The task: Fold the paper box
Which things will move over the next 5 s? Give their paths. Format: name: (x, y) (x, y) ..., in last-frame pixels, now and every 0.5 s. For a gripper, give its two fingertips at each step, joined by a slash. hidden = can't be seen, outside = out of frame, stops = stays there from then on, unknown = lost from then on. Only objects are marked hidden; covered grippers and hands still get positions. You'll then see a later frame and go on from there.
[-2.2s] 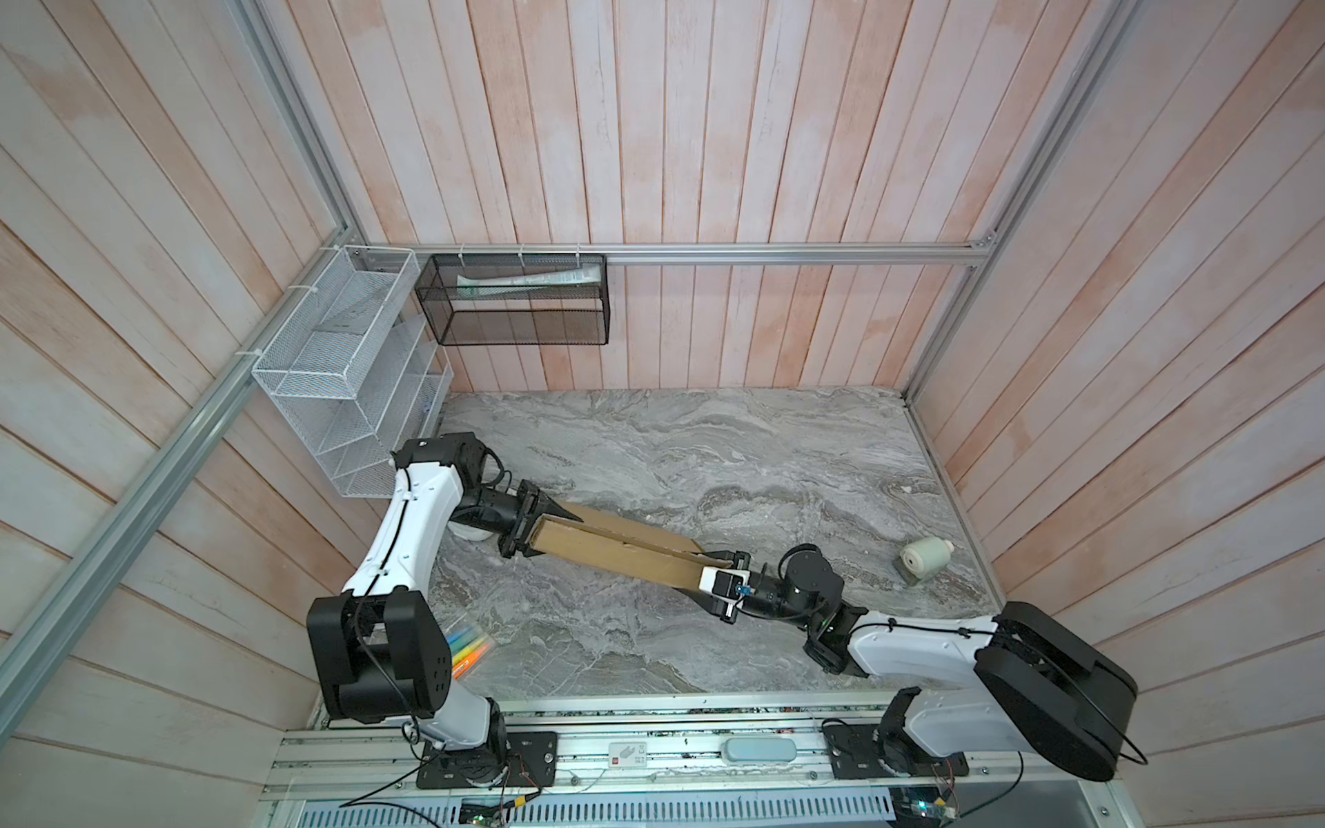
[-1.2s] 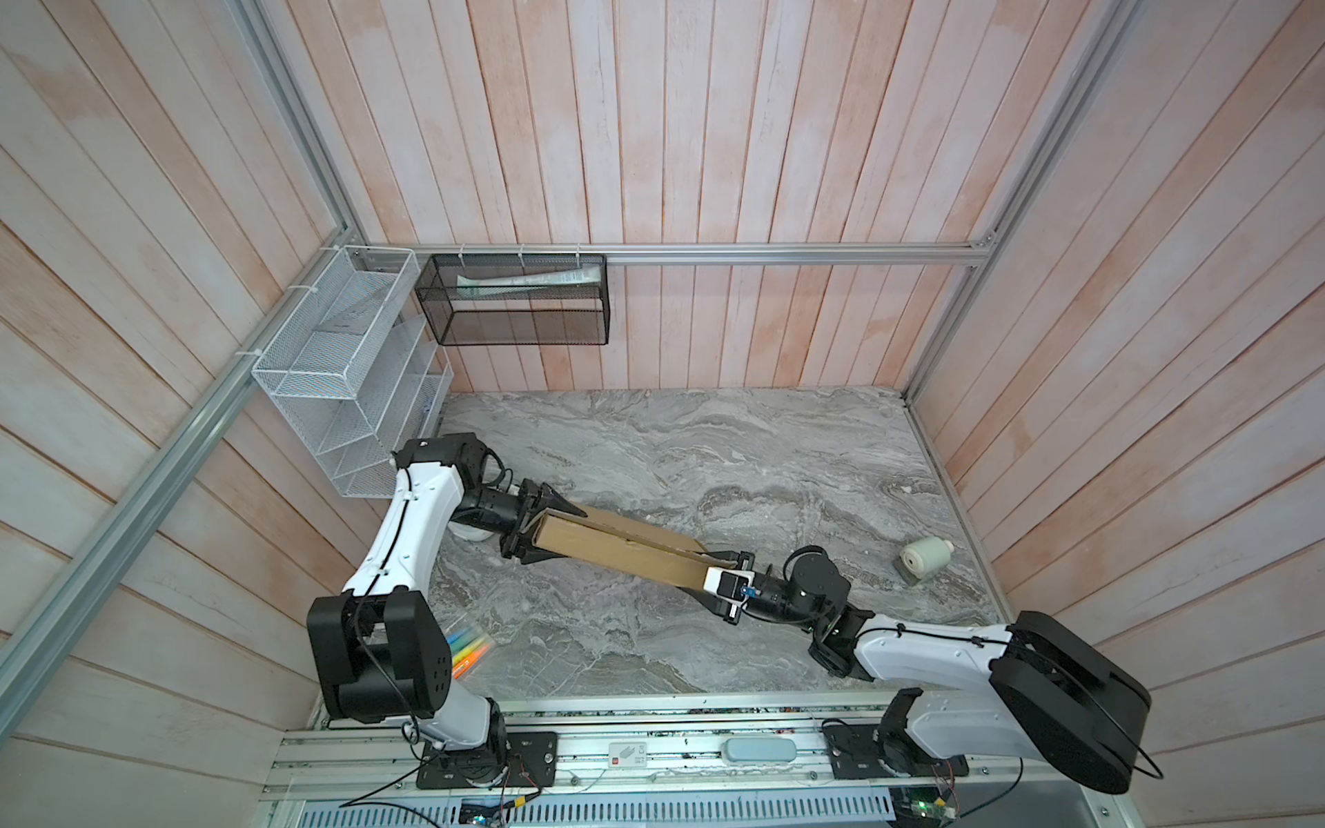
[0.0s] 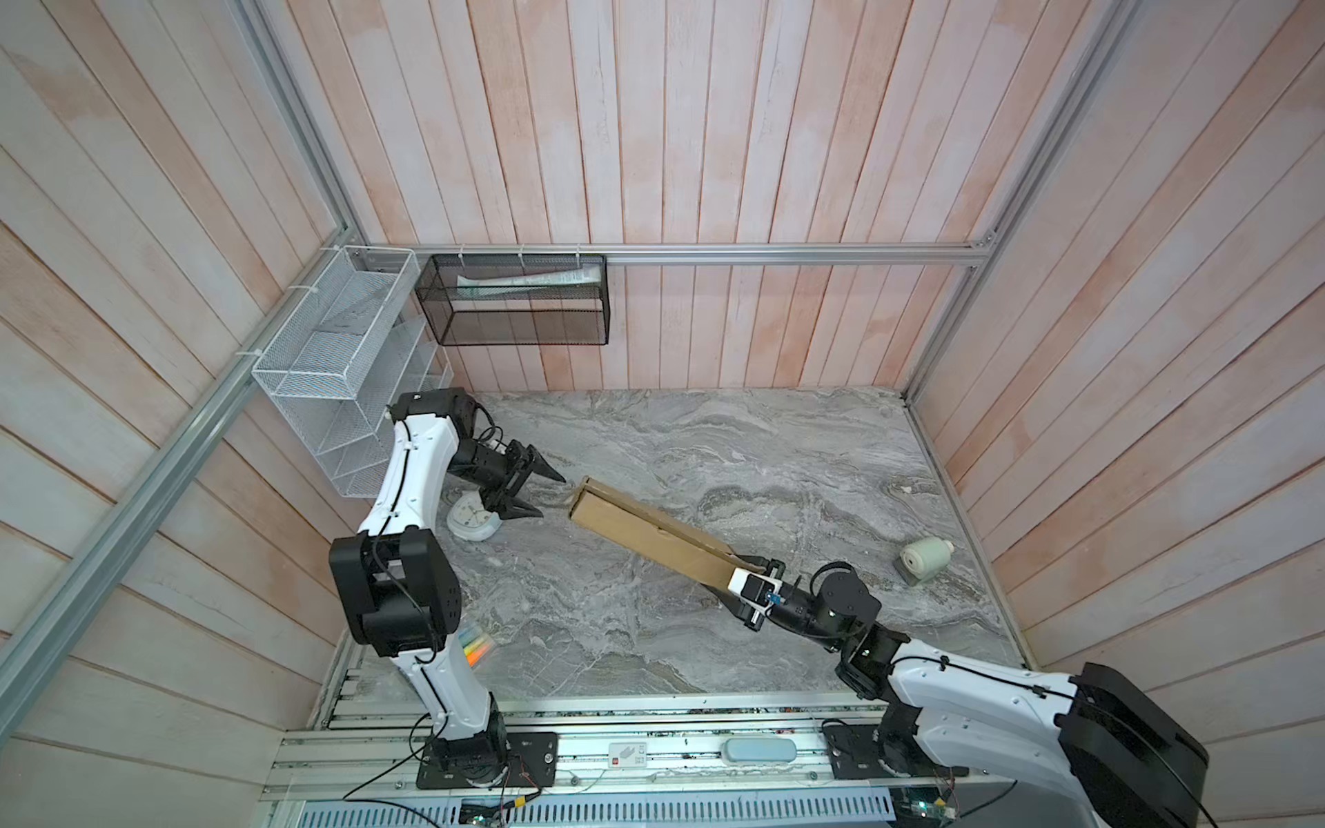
robot's left gripper: (543, 512)/(564, 482) (528, 473)/(551, 445) (539, 445)/(560, 421) (537, 447)/(559, 428) (538, 464)/(558, 455) (545, 490)/(565, 490) (546, 511)/(567, 513) (552, 513)/(570, 514) (563, 514)/(573, 515) stops

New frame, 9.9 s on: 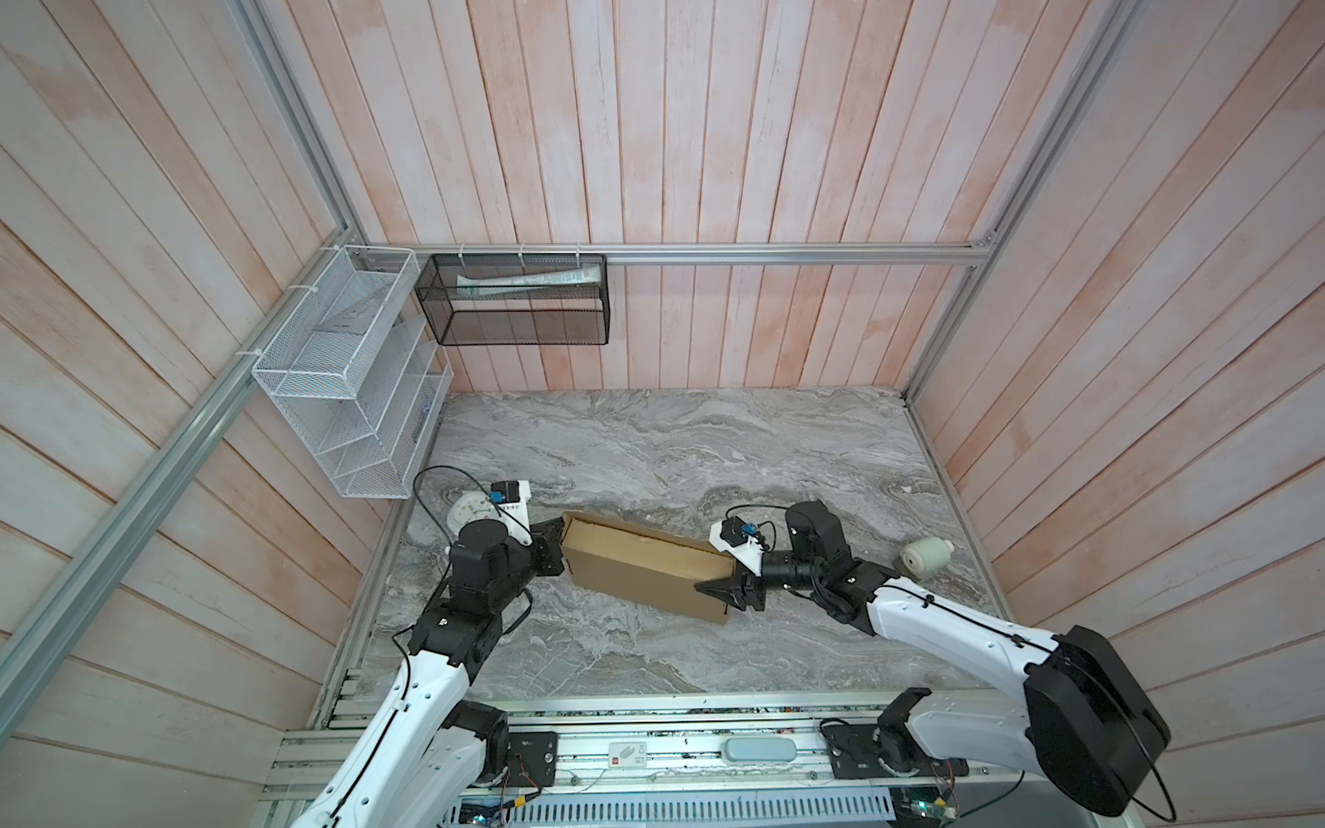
robot's right gripper: (696, 586)/(702, 557) (696, 585)/(702, 549) (712, 568)/(724, 529) (740, 541)/(758, 515) (754, 540)/(772, 528) (748, 551)/(766, 541) (736, 558)/(753, 549) (734, 559)/(750, 550) (732, 561)/(748, 552) (729, 560)/(745, 550) (742, 551)/(758, 541)

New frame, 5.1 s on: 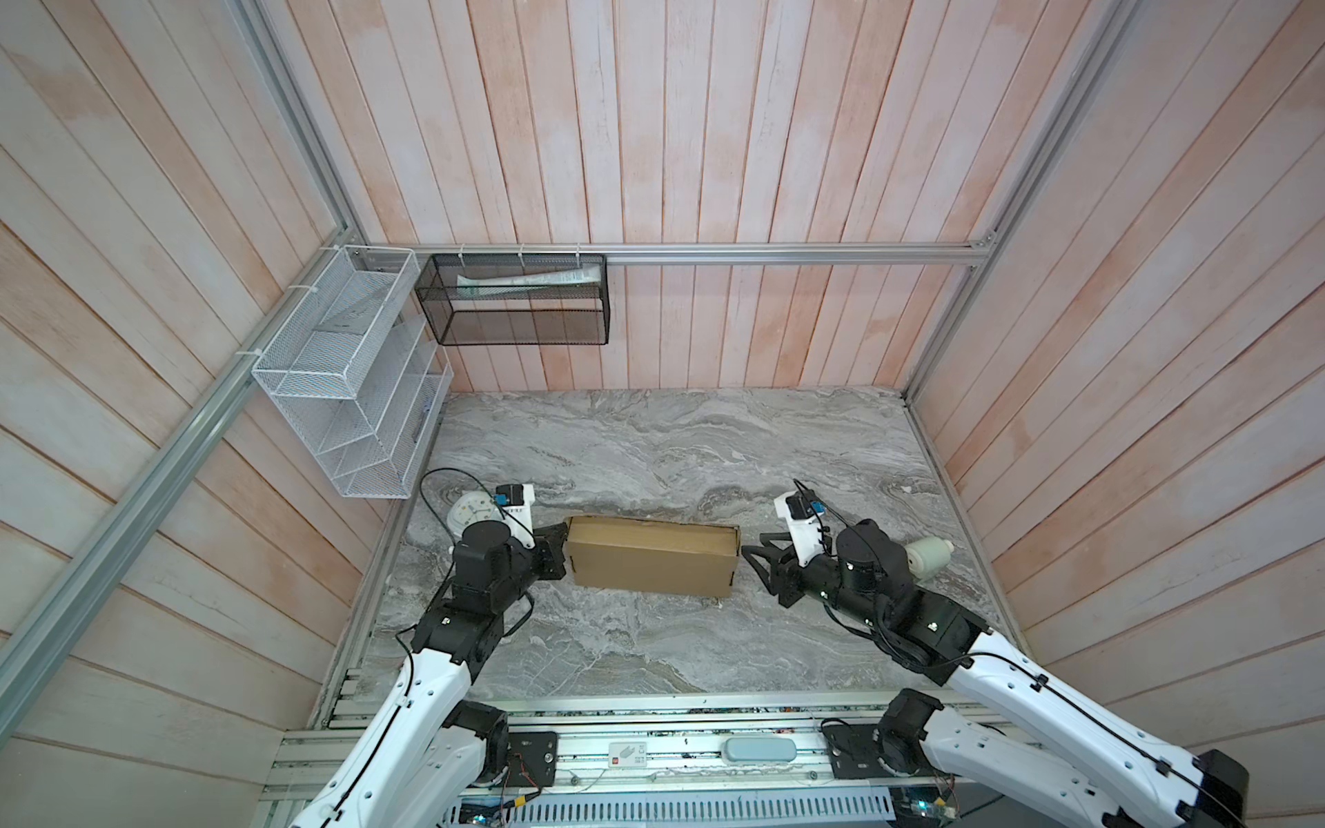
robot's right gripper: (743, 548)/(760, 538) (715, 559)/(741, 522) (712, 564)/(728, 526) (700, 568)/(712, 536) (696, 561)/(707, 535) (694, 562)/(706, 533) (695, 555)/(706, 530) stops

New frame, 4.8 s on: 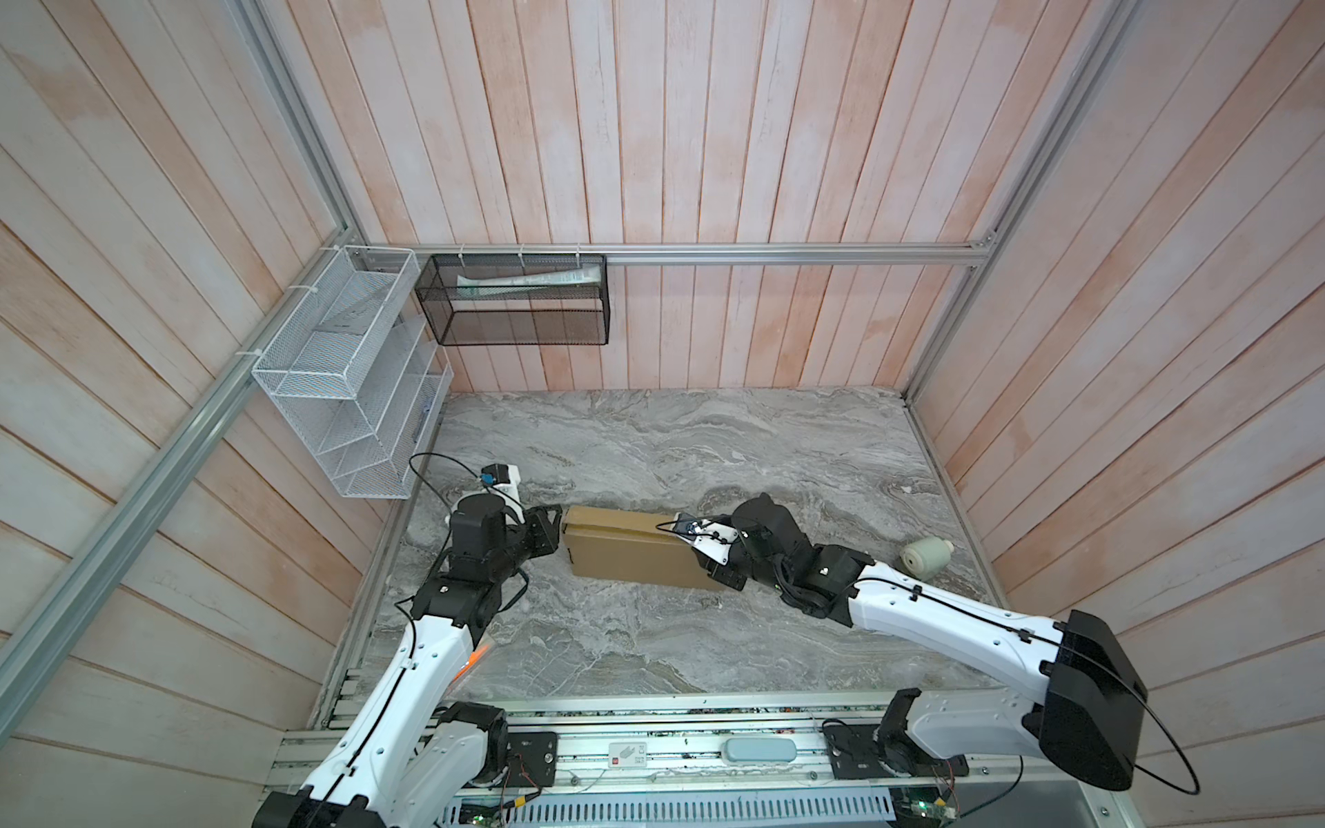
robot's right gripper: (694, 548)/(704, 526) (694, 548)/(703, 526) (694, 548)/(703, 526) (694, 548)/(704, 526) (699, 534)/(714, 507) (725, 505)/(748, 488) (739, 508)/(764, 503) (730, 519)/(749, 518) (725, 539)/(741, 538) stops

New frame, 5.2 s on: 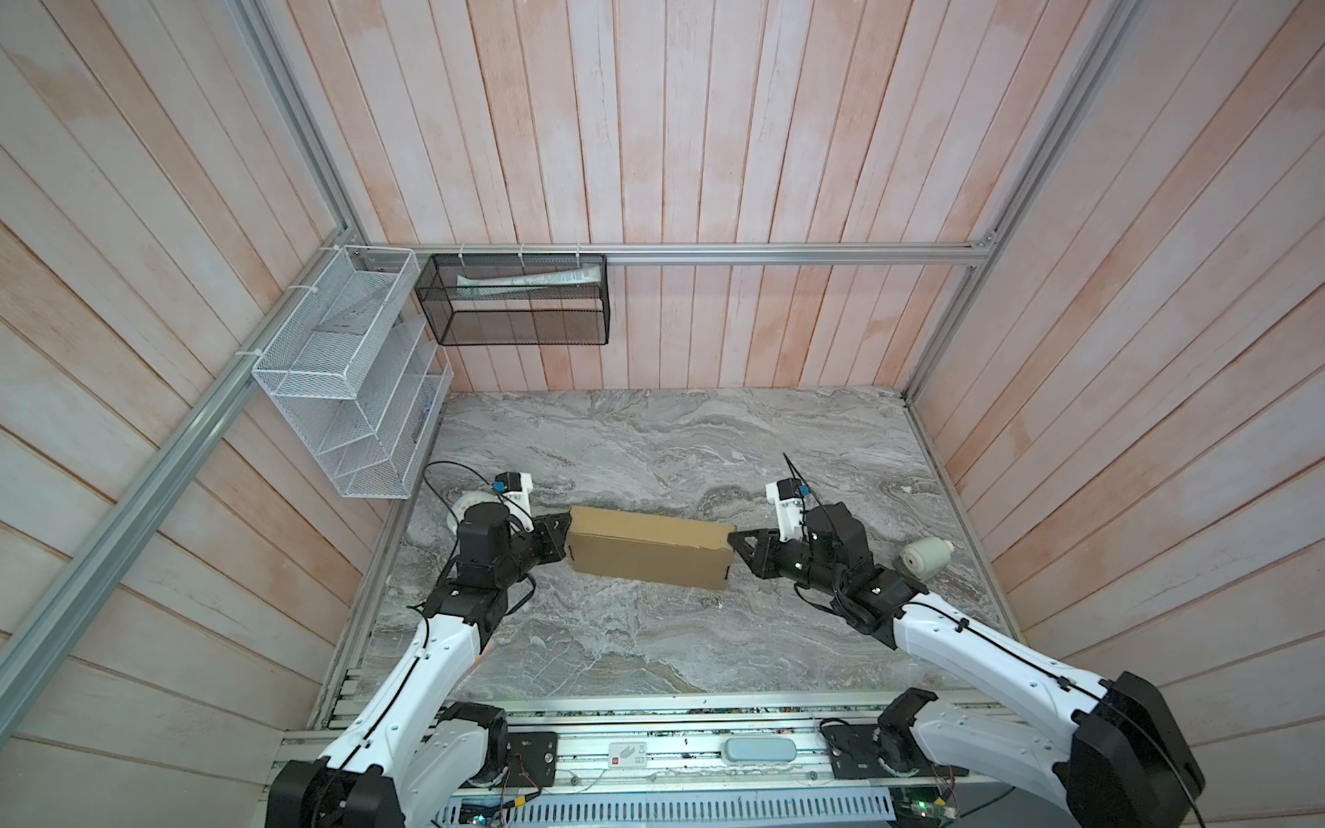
robot's left gripper: (566, 519)/(570, 518) (566, 519)/(570, 518) (566, 519)/(570, 518) (565, 519)/(568, 518) (564, 518)/(567, 517) (563, 520)/(567, 519) (563, 526)/(567, 525) (564, 535)/(567, 534) (563, 543)/(567, 541) (564, 546)/(568, 545) (576, 579)/(581, 578)
robot's right gripper: (731, 537)/(737, 537) (730, 536)/(741, 536) (722, 536)/(736, 535) (715, 538)/(732, 537) (718, 536)/(730, 535) (718, 536)/(730, 535) (719, 540)/(731, 537) (721, 547)/(733, 544) (721, 555)/(734, 551) (721, 557)/(735, 552) (721, 573)/(735, 568)

